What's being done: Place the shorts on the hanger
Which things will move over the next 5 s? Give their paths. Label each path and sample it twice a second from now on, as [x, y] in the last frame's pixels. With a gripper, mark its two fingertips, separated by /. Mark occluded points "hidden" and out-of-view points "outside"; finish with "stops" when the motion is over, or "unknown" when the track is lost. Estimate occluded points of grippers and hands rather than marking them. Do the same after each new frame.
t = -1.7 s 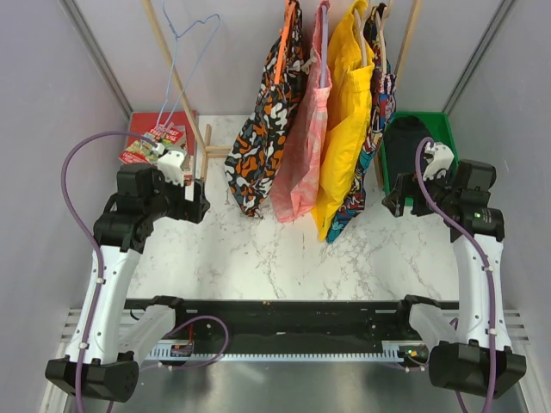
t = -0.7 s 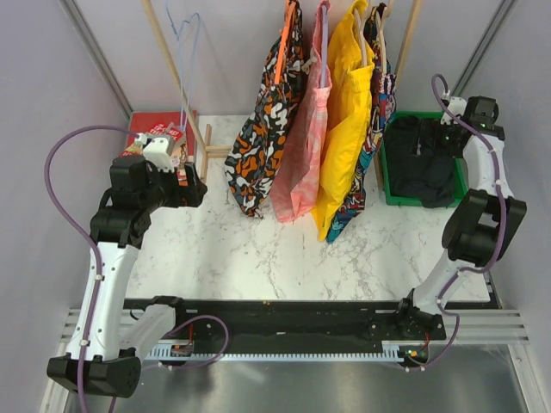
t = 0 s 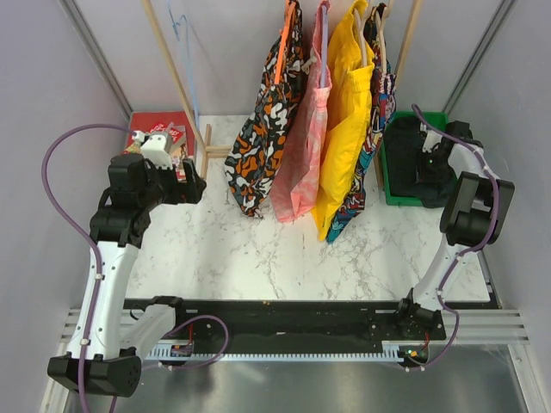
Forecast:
dark shorts: [419, 162] [415, 164] [411, 167] [373, 197] [342, 226] [320, 246] [317, 246] [310, 243] [311, 242] [316, 244] [315, 236]
robot's left gripper: [175, 180]/[204, 182] [185, 172]/[213, 178] [200, 159]/[223, 178] [211, 170]/[228, 193] [218, 197]/[231, 220] [220, 225]/[228, 253] [231, 228]/[237, 248] [214, 221]/[225, 235] [214, 227]/[224, 243] [225, 233]/[231, 252] [234, 231]/[239, 249]
robot's right gripper: [410, 184]/[415, 185] [427, 135]/[427, 135] [435, 97]/[435, 97] [347, 153]/[347, 153] [272, 206]/[272, 206] [260, 225]/[271, 207] [299, 251]/[306, 231] [287, 305]/[280, 279] [281, 278]/[281, 278] [296, 213]/[296, 213] [309, 224]/[309, 224]

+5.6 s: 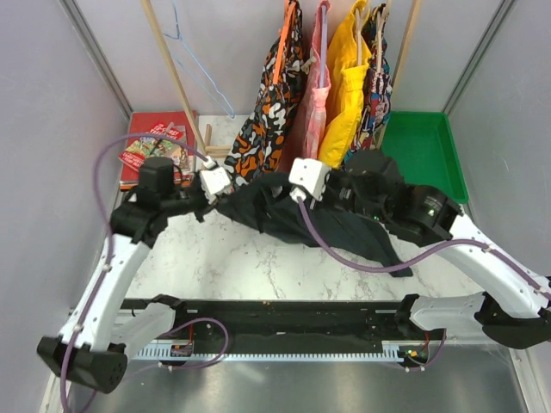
dark shorts: [308, 218] [270, 198] [268, 238] [269, 262] stops
light blue wire hanger: [195, 59] [194, 59] [192, 59] [191, 59] [190, 59] [189, 59] [189, 57] [189, 53] [190, 49] [191, 47] [187, 59]
robot's left gripper: [230, 198]/[230, 198] [185, 162]/[185, 162] [215, 202]/[215, 202] [213, 253]/[222, 269] [222, 212]/[235, 231] [200, 111]/[221, 111] [199, 89]/[210, 79] [214, 75]/[214, 75] [213, 74]/[213, 74] [213, 72]/[213, 72] [212, 85]/[212, 85]
robot's right gripper: [310, 183]/[310, 183] [313, 118]/[313, 118] [313, 185]/[313, 185] [306, 247]/[306, 247] [316, 265]/[316, 235] [308, 236]/[315, 202] [308, 234]/[315, 200] [309, 233]/[316, 199] [308, 233]/[315, 199] [307, 231]/[314, 197] [305, 226]/[314, 192]

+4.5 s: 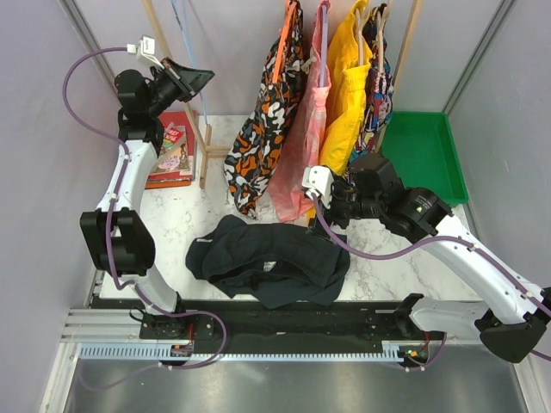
light blue wire hanger: [191, 46] [187, 60] [196, 111] [192, 140] [185, 148] [243, 193] [313, 247] [329, 256] [316, 257] [295, 255] [277, 249]
robot's left gripper: [212, 72]/[212, 72] [212, 87]/[212, 87] [228, 147]/[228, 147] [219, 172]/[219, 172] [216, 182]/[217, 182] [212, 212]/[232, 234] [220, 236]/[227, 264] [215, 258]/[219, 280] [217, 260]/[219, 268] [220, 261]/[220, 261] [226, 249]/[226, 249]
robot's right gripper: [307, 231]/[314, 197] [305, 225]/[314, 191] [278, 169]/[298, 140] [184, 162]/[206, 139] [182, 143]/[182, 143] [257, 166]/[257, 166] [313, 247]/[313, 247] [322, 259]/[322, 259] [312, 258]/[312, 258] [289, 255]/[289, 255] [265, 248]/[265, 248]

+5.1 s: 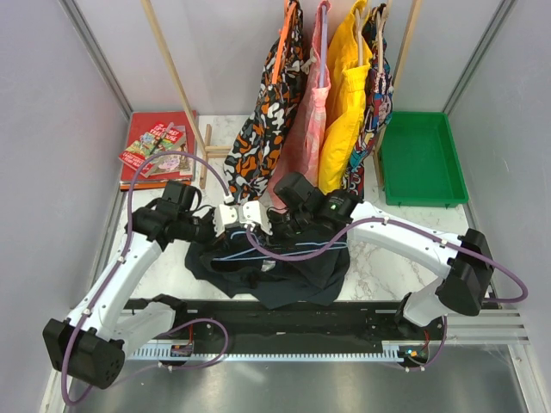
light blue wire hanger: [274, 248] [273, 248] [273, 248] [271, 245] [267, 235] [265, 228] [264, 225] [264, 223] [264, 223] [259, 222] [258, 230]
robot's left gripper: [229, 246]/[229, 246] [206, 223]/[211, 241] [207, 244]/[205, 264] [220, 249]/[220, 256] [222, 252]/[222, 252] [222, 247]/[222, 247] [222, 247]/[222, 247] [222, 247]/[222, 247] [222, 247]/[222, 247] [213, 248]/[213, 248] [209, 253]/[209, 253]
robot's right gripper: [263, 247]/[263, 247] [261, 248]/[261, 248] [261, 247]/[261, 247] [259, 246]/[259, 246] [259, 243]/[260, 233] [303, 249]/[307, 228] [312, 284]/[312, 260] [311, 284]/[311, 260] [322, 254]/[323, 253] [334, 234]/[334, 234] [337, 223]/[337, 223]

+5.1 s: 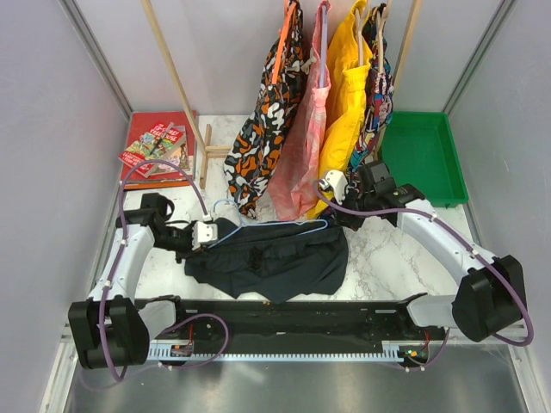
dark shorts: [269, 260] [270, 260] [271, 259] [271, 258] [272, 259] [275, 257] [277, 248] [278, 239] [273, 230] [258, 225] [254, 231]
light blue wire hanger: [257, 231] [264, 231] [266, 226] [266, 224] [264, 224] [268, 220] [271, 198] [272, 184] [268, 175] [249, 169] [239, 179]
robot's left gripper: [208, 253]/[208, 253] [216, 246]/[216, 246] [219, 240]/[219, 240] [221, 240]/[221, 240] [222, 240]/[222, 240] [213, 235]/[214, 244] [205, 204]/[210, 227] [205, 186]/[207, 192] [191, 156]/[204, 181] [219, 145]/[229, 170] [236, 163]/[236, 163]
robot's right gripper: [337, 223]/[337, 223] [333, 220]/[333, 220] [323, 221]/[328, 209] [299, 219]/[303, 199] [276, 221]/[277, 214] [283, 215]/[283, 215] [284, 199]/[284, 199] [285, 183]/[285, 183] [280, 169]/[280, 169] [261, 169]/[261, 169] [248, 177]/[248, 176]

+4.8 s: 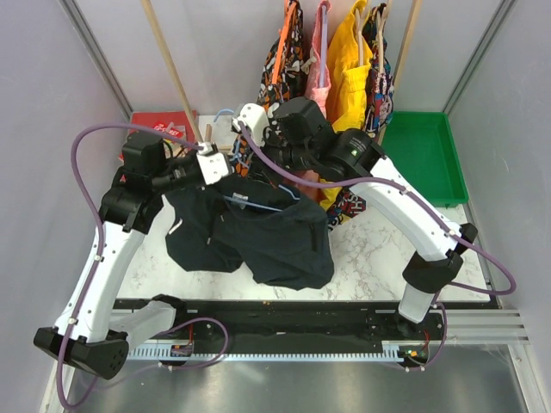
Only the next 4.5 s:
dark shorts: [252, 230] [256, 234] [255, 232] [247, 195] [242, 161] [235, 141] [232, 132] [234, 130] [236, 131] [239, 135]
light blue wire hanger: [238, 176] [241, 183] [243, 179] [249, 131] [236, 78] [231, 55] [232, 48] [235, 46] [237, 45] [242, 46]
robot's left gripper: [235, 158]/[235, 158] [237, 168]/[237, 168] [239, 159]/[242, 170] [168, 106]/[199, 130] [165, 112]/[197, 135] [163, 123]/[197, 148] [160, 128]/[195, 155] [161, 131]/[196, 159] [161, 133]/[196, 160] [159, 131]/[193, 152]
robot's right gripper: [248, 175]/[248, 175] [260, 183]/[262, 179] [262, 191]/[262, 191] [271, 130]/[271, 130] [247, 85]/[247, 85] [224, 69]/[224, 69] [227, 65]/[227, 65] [229, 60]/[229, 60] [230, 65]/[230, 65] [222, 55]/[240, 64]

